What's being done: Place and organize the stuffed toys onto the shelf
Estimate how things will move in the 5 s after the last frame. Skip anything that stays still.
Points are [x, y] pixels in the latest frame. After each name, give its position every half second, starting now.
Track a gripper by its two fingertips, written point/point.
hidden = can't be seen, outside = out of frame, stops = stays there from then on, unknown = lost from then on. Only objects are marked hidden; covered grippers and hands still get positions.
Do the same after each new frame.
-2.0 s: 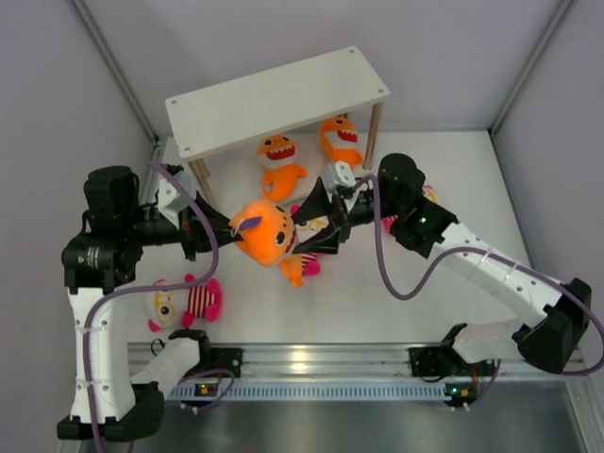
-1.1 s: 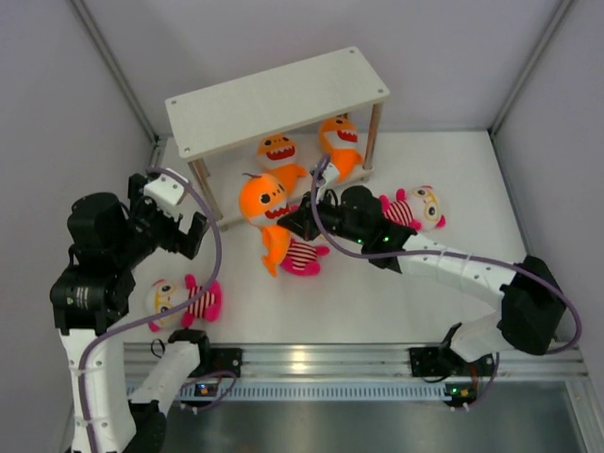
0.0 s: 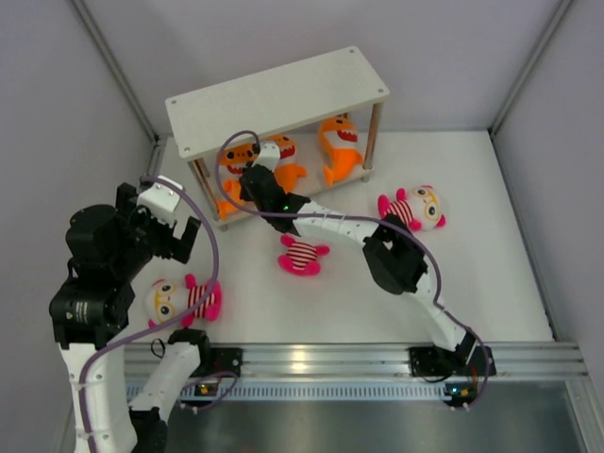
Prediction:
robot's right gripper: [242, 181]/[244, 181] [241, 182]/[249, 182] [237, 183]/[253, 183] [241, 186]/[258, 185] [260, 189]/[276, 191] [287, 175]/[302, 181] [281, 175]/[294, 180] [289, 177]/[290, 178] [294, 171]/[304, 176] [286, 165]/[305, 169] [346, 205]/[373, 209]

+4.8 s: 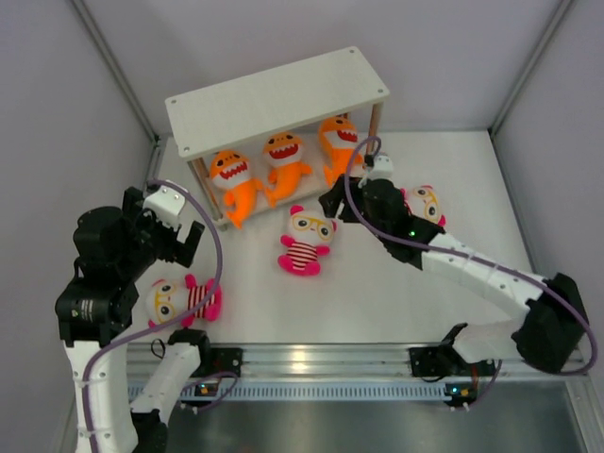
pink and white panda plush: [413, 210] [413, 210] [413, 210] [418, 210] [431, 151] [401, 76] [341, 36] [326, 54] [334, 52] [336, 48] [335, 45]
robot's right gripper: [322, 197]/[344, 199] [429, 210]/[451, 230] [424, 197]/[439, 214] [431, 210]/[432, 211] [463, 160]/[465, 160] [428, 48]/[430, 48] [347, 33]/[348, 32] [333, 54]/[334, 53] [344, 50]/[346, 49] [345, 53]/[355, 44] [342, 56]/[361, 39]

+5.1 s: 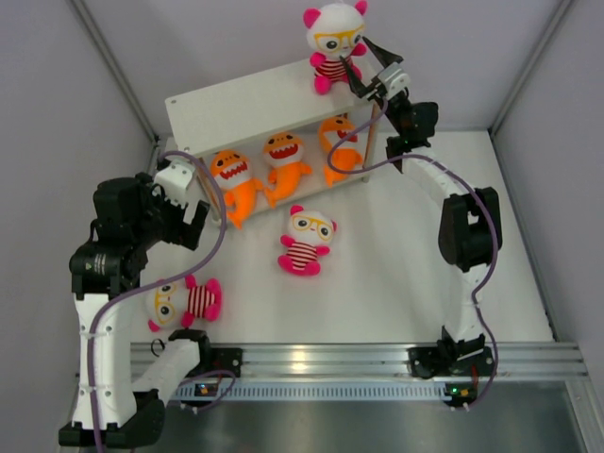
pink and white panda plush: [306, 241] [306, 241] [306, 241] [306, 241] [306, 241] [305, 243] [308, 231] [291, 162] [252, 61] [262, 47] [269, 62]
robot's left gripper: [166, 205]/[203, 222] [166, 205]/[203, 223] [165, 205]/[203, 223] [162, 208]/[201, 226] [161, 213]/[200, 231] [149, 227]/[189, 242] [145, 228]/[185, 244] stops
robot's right gripper: [341, 57]/[361, 39] [340, 60]/[363, 39] [357, 82]/[390, 59] [372, 116]/[400, 114] [307, 217]/[335, 216] [304, 226]/[323, 226] [320, 233]/[321, 233] [308, 149]/[309, 148] [259, 48]/[261, 47] [261, 54]/[263, 53] [271, 57]/[272, 56]

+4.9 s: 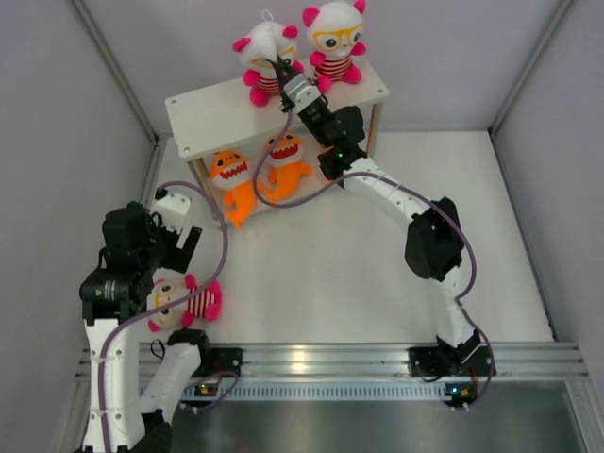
robot's left gripper: [145, 232]/[184, 247] [145, 232]/[184, 247] [145, 232]/[184, 247] [145, 232]/[184, 247] [146, 233]/[185, 249] [146, 234]/[185, 249] [146, 234]/[185, 249] [146, 234]/[185, 250] [146, 237]/[184, 254] [145, 288]/[176, 307] [141, 307]/[170, 309]
robot's right gripper: [270, 56]/[272, 55] [273, 59]/[274, 57] [273, 59]/[276, 56] [271, 58]/[279, 51] [268, 61]/[283, 48] [265, 64]/[287, 45] [263, 66]/[289, 43] [262, 69]/[293, 41] [264, 75]/[295, 45] [264, 117]/[296, 80] [271, 163]/[297, 125]

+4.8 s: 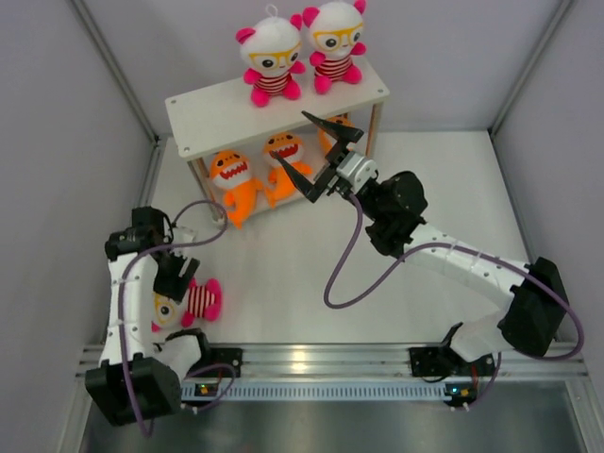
pink and white panda plush: [183, 303] [184, 300] [190, 290] [194, 285] [192, 286] [200, 268] [214, 254] [220, 252] [220, 248] [248, 229] [248, 180]
robot's left gripper: [150, 292]/[179, 302] [136, 320]/[166, 315] [148, 303]/[171, 297] [143, 275]/[171, 270] [175, 282]/[175, 282] [177, 257]/[177, 257] [193, 246]/[193, 246] [196, 245]/[196, 245] [197, 239]/[197, 239] [180, 212]/[210, 236] [171, 172]/[207, 208]
robot's right gripper: [272, 151]/[301, 113] [274, 169]/[300, 131] [274, 168]/[301, 130] [269, 170]/[293, 132] [267, 169]/[291, 132] [256, 176]/[273, 144] [227, 247]/[237, 215] [210, 250]/[220, 222] [208, 241]/[210, 235] [245, 240]/[246, 236] [256, 175]/[259, 170]

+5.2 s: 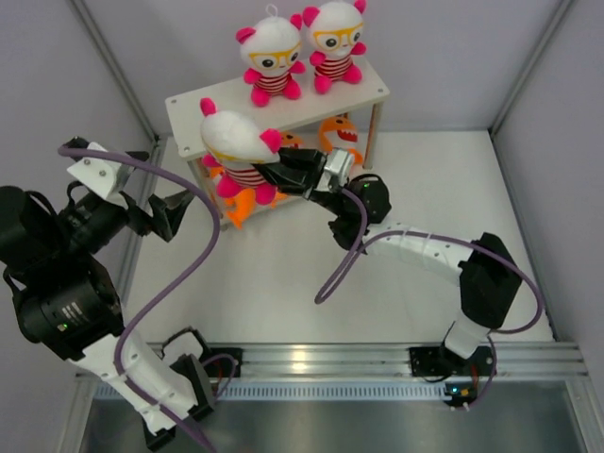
pink and white panda plush: [240, 152] [224, 118] [219, 112] [248, 99] [260, 109] [275, 127] [274, 160] [259, 169] [248, 161] [218, 111] [210, 82]
robot's left gripper: [146, 152]/[192, 185] [132, 128]/[182, 160] [82, 104]/[129, 104] [106, 112]/[147, 104] [175, 118]/[204, 125] [198, 141]/[230, 179] [229, 148]/[246, 191] [234, 153]/[246, 191] [233, 164]/[234, 165] [204, 121]/[206, 122] [199, 87]/[201, 88]
robot's right gripper: [243, 149]/[246, 144] [225, 119]/[228, 113] [216, 112]/[220, 107] [256, 91]/[261, 86] [243, 103]/[247, 98] [274, 120]/[276, 115] [281, 158]/[281, 152] [262, 169]/[262, 162] [256, 172]/[254, 143] [266, 169]/[278, 121] [296, 183]/[315, 135]

